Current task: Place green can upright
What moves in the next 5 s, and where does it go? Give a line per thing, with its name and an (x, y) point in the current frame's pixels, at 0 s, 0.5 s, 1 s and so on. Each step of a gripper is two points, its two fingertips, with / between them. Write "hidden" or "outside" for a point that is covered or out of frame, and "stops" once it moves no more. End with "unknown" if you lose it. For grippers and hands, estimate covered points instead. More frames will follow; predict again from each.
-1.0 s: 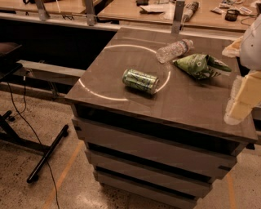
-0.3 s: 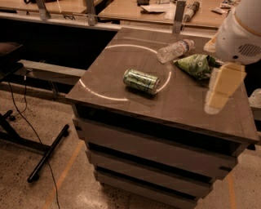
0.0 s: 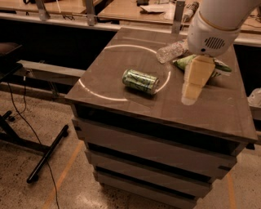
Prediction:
green can: (141, 82) (141, 82) (141, 82) (141, 82) (141, 82) (141, 82) (142, 78) (148, 70) (157, 67) (167, 68) (187, 74)
robot gripper: (187, 102)/(183, 44) (154, 96)/(158, 45) (126, 93)/(138, 51) (120, 95)/(140, 58) (120, 96)/(142, 67) (126, 91)/(139, 72) (128, 84)/(138, 69) (133, 73)/(142, 59) (142, 68)/(150, 53) (153, 68)/(161, 53) (175, 72)/(182, 57)

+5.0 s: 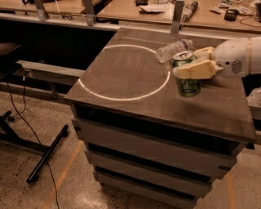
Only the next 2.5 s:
green can: (187, 74) (204, 84) (208, 89) (208, 93) (206, 97) (207, 98)
robot gripper: (175, 72)/(182, 57) (193, 82)/(200, 67) (199, 87)/(206, 72) (199, 92)/(207, 75) (195, 97)/(204, 74) (193, 114)/(208, 74)

